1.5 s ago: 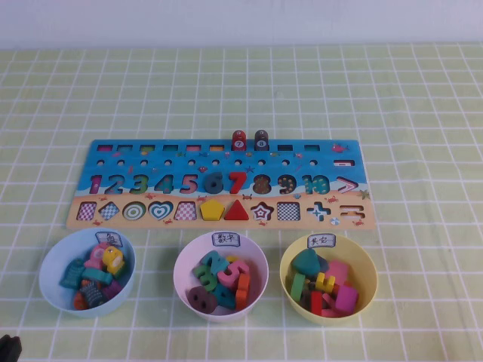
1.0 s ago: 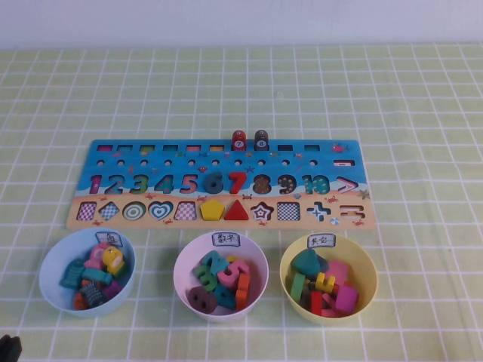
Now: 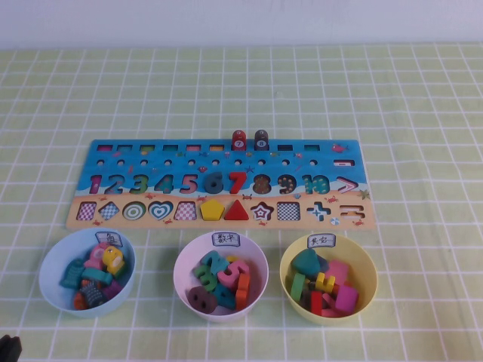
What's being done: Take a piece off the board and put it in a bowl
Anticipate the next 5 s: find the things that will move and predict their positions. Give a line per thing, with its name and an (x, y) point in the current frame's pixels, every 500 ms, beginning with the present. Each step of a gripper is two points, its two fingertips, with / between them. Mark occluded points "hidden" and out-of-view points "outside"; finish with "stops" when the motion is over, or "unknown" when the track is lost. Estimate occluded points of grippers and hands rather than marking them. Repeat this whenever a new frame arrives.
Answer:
robot's left gripper: (7, 350)/(7, 350) outside outside outside outside outside stops
robot's right gripper: outside outside (479, 170)/(479, 170) (375, 149)/(375, 149) (291, 130)/(291, 130) (251, 121)/(269, 109) (247, 111)/(269, 100) (253, 134)/(274, 124) (253, 137)/(274, 127) (261, 138)/(278, 130) (269, 134)/(273, 132)

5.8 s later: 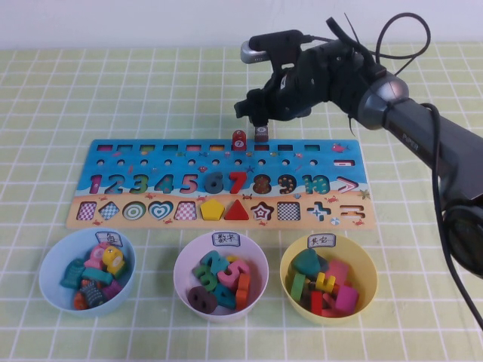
dark brown fish piece marked 8: (261, 132) (261, 132) (261, 132) hidden hidden hidden (205, 149) (157, 210) (91, 246) (68, 249) (69, 261)
robot's right gripper: (253, 117)/(277, 113) (253, 120)/(277, 116) (255, 131)/(278, 125) (261, 133)/(272, 130) (280, 117)/(291, 113) (271, 70)/(282, 63) (221, 110)/(231, 100) (185, 231)/(190, 210) (94, 248)/(98, 230) (70, 251)/(75, 234) (68, 281)/(86, 238)

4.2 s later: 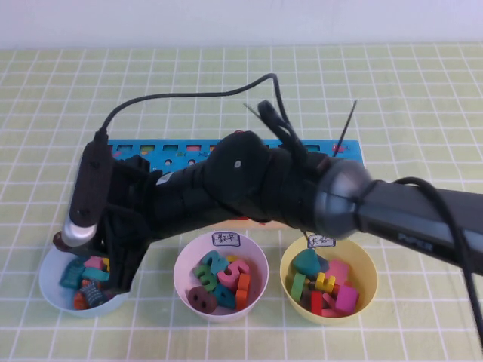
dark brown fish piece marked 8: (68, 242) (68, 254) (69, 266) (69, 278) stops
robot's right gripper: (73, 247)/(78, 230) (75, 262)/(80, 245) (64, 263)/(83, 221) (85, 121)/(85, 120) (264, 126)/(265, 126) (347, 151)/(347, 151) (416, 211)/(416, 211) outside outside outside outside

